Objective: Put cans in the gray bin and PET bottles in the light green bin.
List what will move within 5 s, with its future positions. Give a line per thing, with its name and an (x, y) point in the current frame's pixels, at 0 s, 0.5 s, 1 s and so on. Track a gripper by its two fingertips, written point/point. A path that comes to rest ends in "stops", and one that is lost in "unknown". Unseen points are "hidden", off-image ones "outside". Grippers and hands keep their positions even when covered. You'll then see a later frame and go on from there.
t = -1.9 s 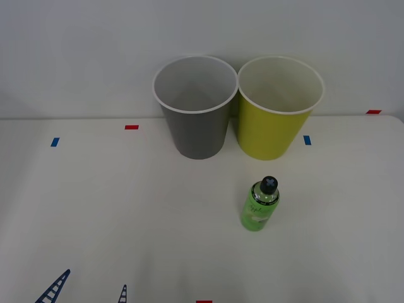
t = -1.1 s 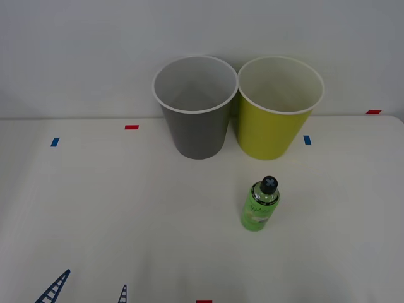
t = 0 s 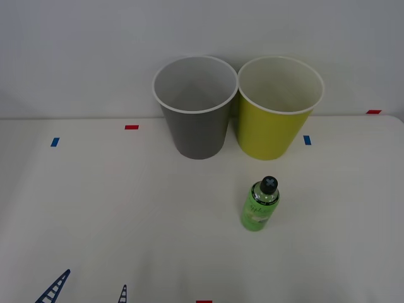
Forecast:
right gripper: outside outside outside outside outside (288, 280)/(342, 268) (268, 252)/(318, 238) (252, 230)/(298, 215) (241, 211)/(285, 196) (237, 199)/(279, 185) (247, 194)/(282, 190)

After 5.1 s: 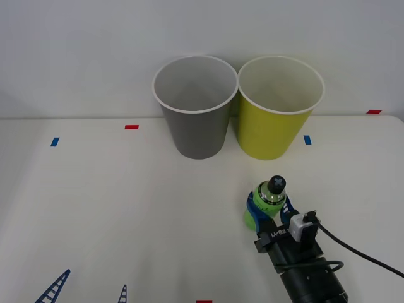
green PET bottle with black cap: (265, 203) (268, 201) (280, 176) (290, 130) (308, 73) (314, 44) (301, 29) (296, 24) (289, 39) (270, 109) (274, 114)
right gripper: (251, 193)/(283, 192) (255, 189)/(288, 189) (264, 165)/(299, 165) (273, 117)/(312, 119) (290, 60)/(333, 63) (297, 32)/(338, 36) (285, 15)/(320, 19) (281, 12)/(315, 15) (275, 10)/(310, 10) (262, 6)/(315, 2) (281, 36)/(338, 33)

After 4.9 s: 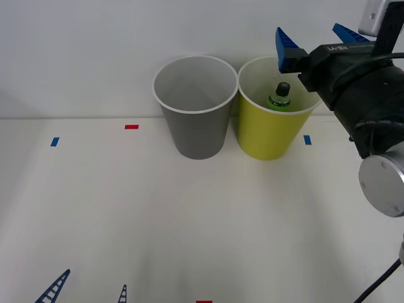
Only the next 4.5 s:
right gripper: (278, 28)/(335, 25) (298, 86)/(355, 84) (309, 126)/(363, 127) (306, 137)/(360, 139) (317, 164)/(371, 165) (325, 201)/(380, 202) (332, 237)/(389, 239) (338, 259)/(397, 262) (336, 266)/(396, 268) (333, 266)/(391, 269)

